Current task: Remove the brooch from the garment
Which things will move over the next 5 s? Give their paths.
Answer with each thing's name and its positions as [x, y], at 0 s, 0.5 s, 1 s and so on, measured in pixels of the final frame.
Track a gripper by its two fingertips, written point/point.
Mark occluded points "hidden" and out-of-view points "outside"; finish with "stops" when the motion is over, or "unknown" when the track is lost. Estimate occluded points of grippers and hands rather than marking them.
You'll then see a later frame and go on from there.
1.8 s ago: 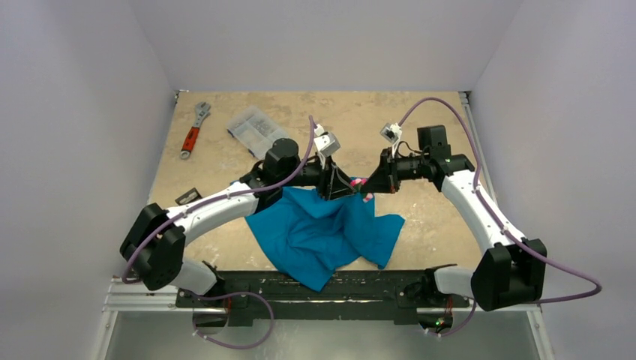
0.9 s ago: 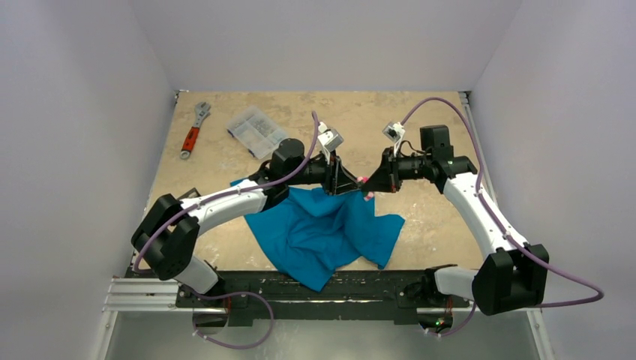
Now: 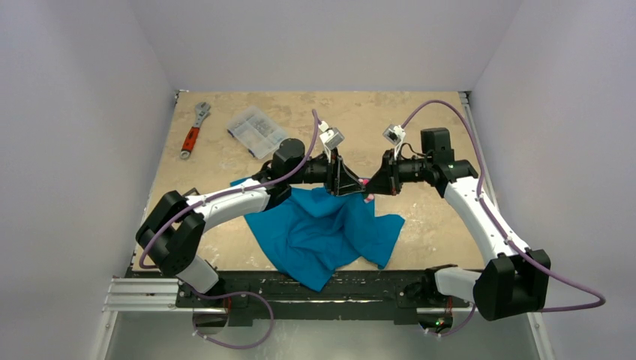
pink flower brooch: [365, 190] [364, 190] [363, 190] [363, 190] [363, 189] [363, 187] [365, 187] [366, 186] [368, 184] [368, 176] [369, 177]
robot's left gripper: [362, 181]/[366, 187] [362, 181]/[364, 186] [360, 182]/[363, 187] [359, 182]/[360, 185] [357, 179]/[360, 183] [350, 175]/[354, 185] [355, 179]/[360, 188] [360, 178]/[362, 181] [360, 175]/[362, 177] [350, 179]/[355, 182] [339, 178]/[345, 184]
robot's right gripper: [362, 188]/[362, 188] [362, 188]/[362, 188] [360, 188]/[360, 187] [360, 188]/[361, 188] [361, 187]/[361, 187] [364, 184]/[364, 184] [364, 184]/[364, 184] [363, 185]/[363, 185] [363, 182]/[364, 182] [368, 172]/[368, 172] [369, 174]/[369, 174]

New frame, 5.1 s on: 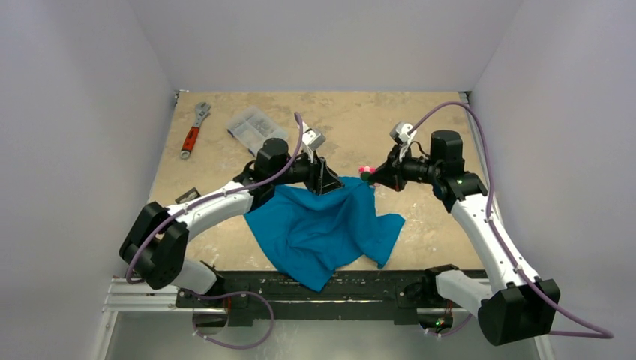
pink flower brooch: [369, 177] [384, 159] [399, 138] [369, 138] [355, 163] [358, 182] [358, 193] stops
robot's left gripper: [337, 176]/[344, 185] [332, 175]/[341, 191] [310, 153]/[327, 174] [290, 134]/[307, 163] [319, 159]/[327, 182] [314, 161]/[317, 174] [333, 173]/[334, 182] [342, 179]/[343, 189] [349, 185]/[348, 193] [351, 183]/[351, 189] [351, 185]/[351, 188]
robot's right gripper: [370, 174]/[371, 174] [385, 167]/[386, 166] [400, 139]/[401, 139] [371, 135]/[371, 135] [356, 160]/[356, 160] [361, 183]/[361, 182] [358, 190]/[358, 190] stops

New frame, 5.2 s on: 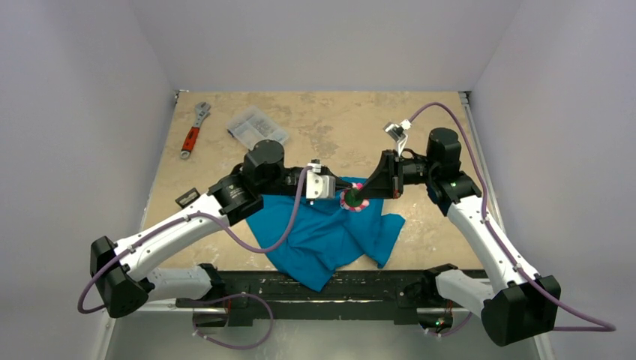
robot's left gripper: [352, 186]/[352, 188] [354, 185]/[355, 187] [349, 179]/[350, 195] [322, 168]/[328, 195] [345, 178]/[349, 195] [348, 179]/[351, 192] [349, 181]/[352, 188] [349, 179]/[351, 184] stops

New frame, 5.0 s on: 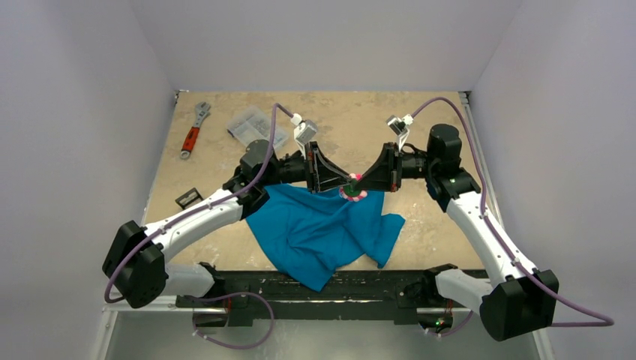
robot's left gripper: [351, 177]/[352, 179] [352, 178]/[353, 180] [354, 176]/[356, 182] [345, 168]/[349, 182] [334, 174]/[337, 188] [343, 167]/[346, 184] [352, 178]/[352, 180] [352, 178]/[353, 179] [347, 171]/[348, 180] [346, 165]/[349, 178] [351, 172]/[352, 178]

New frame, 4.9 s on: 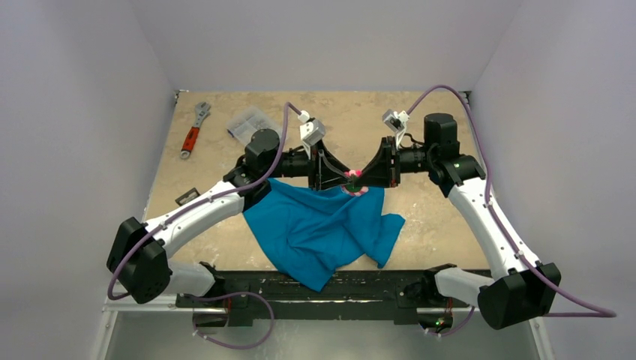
pink flower brooch: [355, 183] [355, 183] [355, 183] [356, 180] [360, 172] [361, 176] [362, 172] [361, 171] [357, 173] [312, 179] [245, 196]
robot's left gripper: [350, 171]/[352, 179] [351, 172]/[353, 179] [345, 168]/[347, 182] [344, 172]/[345, 188] [324, 157]/[327, 174] [321, 149]/[326, 161] [345, 162]/[351, 163] [355, 162]/[360, 163] [358, 161]/[359, 161] [326, 153]/[326, 153] [230, 179]/[231, 179]
robot's right gripper: [354, 181]/[354, 180] [354, 181]/[355, 179] [354, 181]/[355, 180] [356, 179]/[356, 177] [363, 174]/[363, 171] [361, 181]/[361, 179] [362, 174]/[362, 172] [361, 174]/[361, 172] [362, 176]/[362, 169] [367, 179]/[367, 158] [372, 179]/[379, 151]

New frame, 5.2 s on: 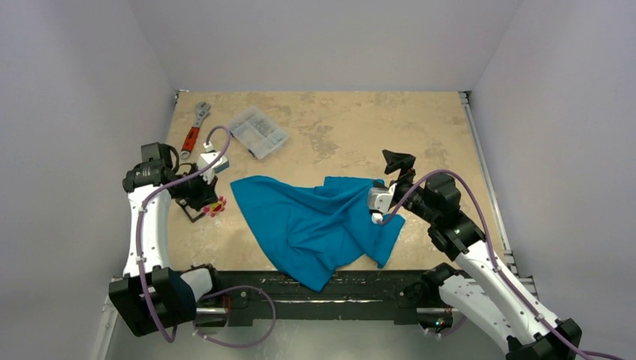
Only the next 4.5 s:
pink flower brooch: [213, 205] [206, 207] [201, 208] stops
robot's left gripper: [217, 198]/[218, 199] [210, 202]/[211, 204] [205, 202]/[206, 203] [202, 202]/[203, 203] [197, 198]/[201, 204] [195, 196]/[202, 205] [195, 197]/[202, 206] [209, 195]/[214, 203] [210, 190]/[214, 197] [203, 191]/[207, 198]

